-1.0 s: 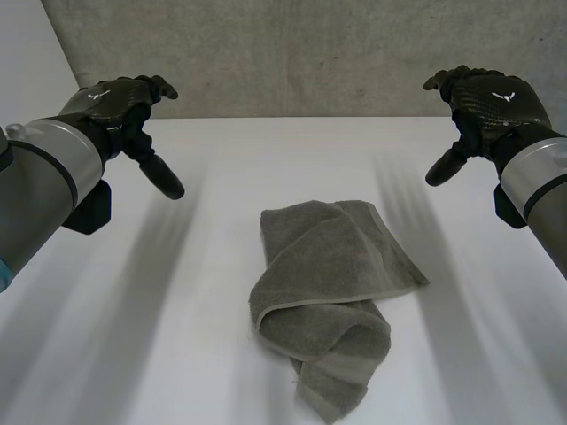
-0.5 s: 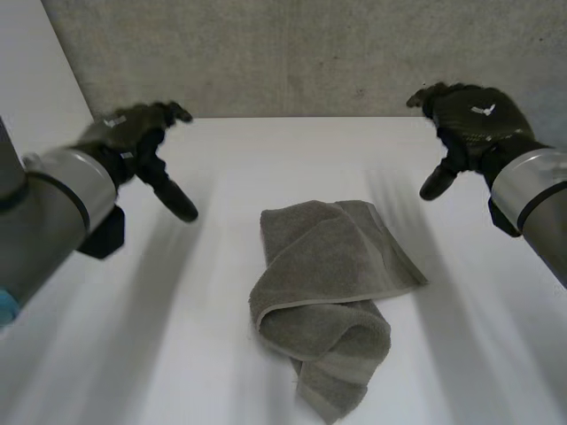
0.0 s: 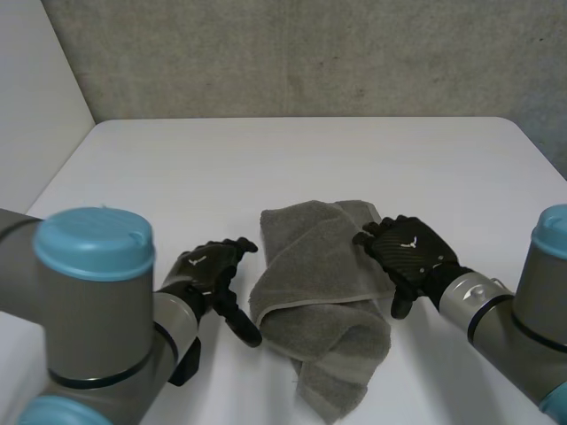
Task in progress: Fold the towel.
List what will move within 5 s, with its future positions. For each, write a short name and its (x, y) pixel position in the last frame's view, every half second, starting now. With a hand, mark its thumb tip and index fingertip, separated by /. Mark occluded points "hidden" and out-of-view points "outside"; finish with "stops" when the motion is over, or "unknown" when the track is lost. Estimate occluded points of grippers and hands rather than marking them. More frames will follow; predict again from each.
gray towel: (328, 294) (327, 294) (326, 294) (326, 290) (327, 279) (328, 268) (328, 264) (324, 262) (331, 259) (340, 262) (346, 267)
left black-gloved robot hand: (256, 342)/(255, 249) (259, 329)/(257, 253) (262, 316)/(259, 256) (259, 302)/(259, 253) (248, 288)/(254, 238) (237, 273)/(250, 224) (236, 270)/(252, 220) (218, 278)/(227, 213) (228, 301)/(241, 234) (237, 308)/(252, 253) (245, 311)/(259, 271)
right black-gloved robot hand: (398, 314)/(355, 240) (392, 310)/(358, 245) (386, 305)/(360, 250) (382, 297)/(361, 252) (382, 285)/(360, 250) (381, 273)/(359, 247) (373, 294)/(352, 255) (356, 318)/(333, 278) (383, 283)/(368, 250) (369, 303)/(348, 265) (346, 332)/(317, 290)

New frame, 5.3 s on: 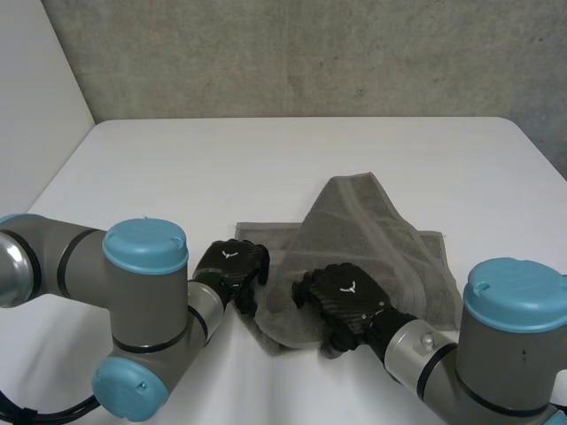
gray towel: (349, 270) (352, 265) (355, 260) (358, 255) (356, 235) (321, 135) (313, 219) (315, 248) (311, 228) (306, 203) (303, 189)
left black-gloved robot hand: (249, 313)/(263, 282) (260, 320)/(275, 276) (270, 328)/(286, 271) (281, 336)/(298, 266) (281, 304)/(290, 237) (238, 93)/(246, 62) (220, 252)/(232, 213) (216, 294)/(229, 254) (198, 266)/(211, 230) (175, 232)/(189, 203) (162, 212)/(175, 186)
right black-gloved robot hand: (331, 350)/(299, 305) (343, 331)/(315, 289) (356, 312)/(332, 273) (368, 293)/(348, 257) (376, 255)/(355, 217) (386, 91)/(358, 57) (398, 226)/(373, 200) (414, 288)/(380, 247) (420, 260)/(391, 218) (423, 218)/(403, 183) (425, 193)/(410, 161)

